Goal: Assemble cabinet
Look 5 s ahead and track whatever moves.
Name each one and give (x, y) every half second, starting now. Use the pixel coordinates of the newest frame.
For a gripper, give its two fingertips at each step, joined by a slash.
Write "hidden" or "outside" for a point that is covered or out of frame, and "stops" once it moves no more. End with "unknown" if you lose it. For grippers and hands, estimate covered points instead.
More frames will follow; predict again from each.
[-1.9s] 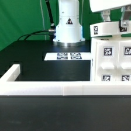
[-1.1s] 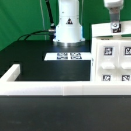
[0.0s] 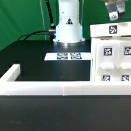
gripper: (121, 20)/(115, 20) (121, 17)/(118, 16) (116, 17)/outside (112, 18)/outside (109, 19)/outside (110, 20)/outside (111, 21)/(129, 18) (109, 27)/(126, 25) (110, 29)/(123, 27) (107, 29)/(124, 27) (107, 29)/(129, 27)

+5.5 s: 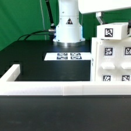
gripper: (107, 29)/(129, 27) (109, 29)/(126, 28) (113, 29)/(121, 28) (119, 28)/(117, 29) (120, 29)/(115, 30) (123, 22)/(118, 21) (120, 20)/(125, 19) (114, 20)/outside (110, 21)/outside (108, 20)/outside (112, 21)/outside

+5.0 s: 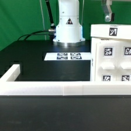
gripper: (112, 21)/outside (112, 24)/(130, 23) (110, 29)/(127, 28) (112, 29)/(125, 28) (108, 28)/(127, 28) (106, 28)/(129, 29) (107, 28)/(129, 29) (108, 29)/(126, 30) (111, 29)/(121, 30) (115, 29)/(117, 31) (119, 29)/(116, 31)

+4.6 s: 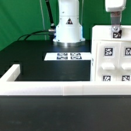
gripper: (117, 29)/(116, 31) (119, 29)/(116, 31) (122, 22)/(121, 23) (122, 22)/(123, 23) (115, 21)/outside (110, 22)/outside (106, 23)/outside (107, 23)/outside (108, 25)/outside (108, 30)/(130, 28) (107, 34)/(127, 32)

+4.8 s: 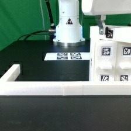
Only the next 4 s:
white cabinet top with markers: (115, 34) (116, 33) (116, 33) (115, 34) (115, 34) (115, 34) (116, 34) (117, 32) (111, 33)
white cabinet body with doors: (115, 63) (115, 63) (114, 63) (113, 63) (115, 63) (116, 63) (116, 63) (115, 63) (109, 63)
gripper: (106, 34)/(129, 31) (109, 34)/(125, 33) (107, 34)/(126, 33) (102, 34)/(125, 34) (106, 34)/(126, 34) (107, 33)/(125, 35) (112, 33)/(121, 35) (118, 33)/(117, 36) (121, 32)/(118, 35)

